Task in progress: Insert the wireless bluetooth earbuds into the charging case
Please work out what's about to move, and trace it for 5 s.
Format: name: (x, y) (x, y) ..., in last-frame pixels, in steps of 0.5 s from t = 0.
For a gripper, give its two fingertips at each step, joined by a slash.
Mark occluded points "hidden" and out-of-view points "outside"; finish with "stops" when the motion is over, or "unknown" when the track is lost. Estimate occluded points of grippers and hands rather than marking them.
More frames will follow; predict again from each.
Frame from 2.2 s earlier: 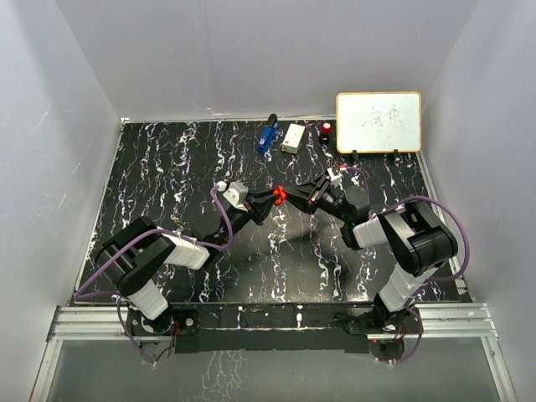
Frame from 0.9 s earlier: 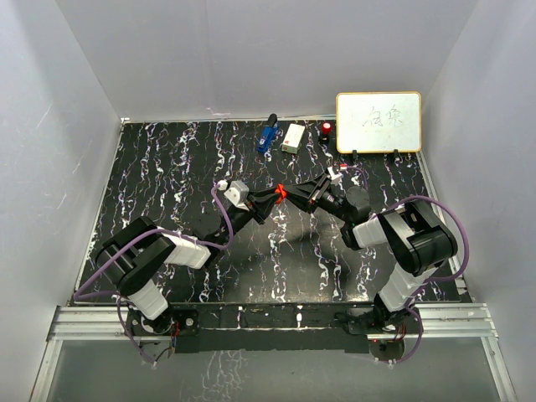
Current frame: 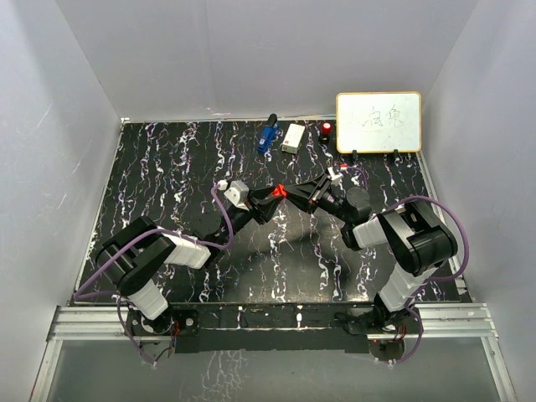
red charging case: (279, 193) (278, 193) (276, 191) (275, 189) (276, 190) (278, 195) (278, 195) (279, 193) (283, 193) (285, 200) (286, 206)
robot's left gripper: (276, 188)/(283, 194) (246, 167)/(263, 180) (254, 193)/(277, 210) (263, 197)/(286, 216) (263, 191)/(288, 209) (262, 187)/(287, 203) (255, 184)/(281, 199) (244, 184)/(272, 198) (204, 177)/(235, 178) (204, 197)/(233, 194) (173, 203)/(201, 191)
robot's right gripper: (284, 190)/(283, 192) (283, 191)/(283, 193) (281, 187)/(281, 189) (281, 184)/(280, 186) (282, 187)/(282, 189) (283, 190)/(283, 192) (284, 192)/(283, 194) (285, 192)/(285, 194) (289, 191)/(290, 193) (291, 200)/(292, 201) (290, 203)/(292, 205)

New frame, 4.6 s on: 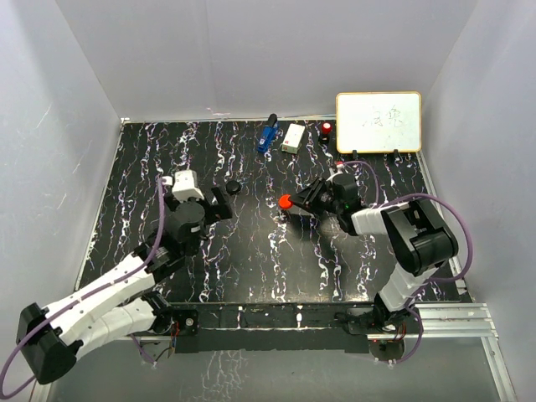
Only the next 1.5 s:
robot's left gripper: (198, 197)/(227, 193) (169, 203)/(197, 190) (160, 188)/(185, 173) (158, 178)/(184, 165)
robot's right gripper: (290, 199)/(292, 200) (290, 204)/(292, 205) (290, 195)/(303, 205) (322, 180)/(338, 196)

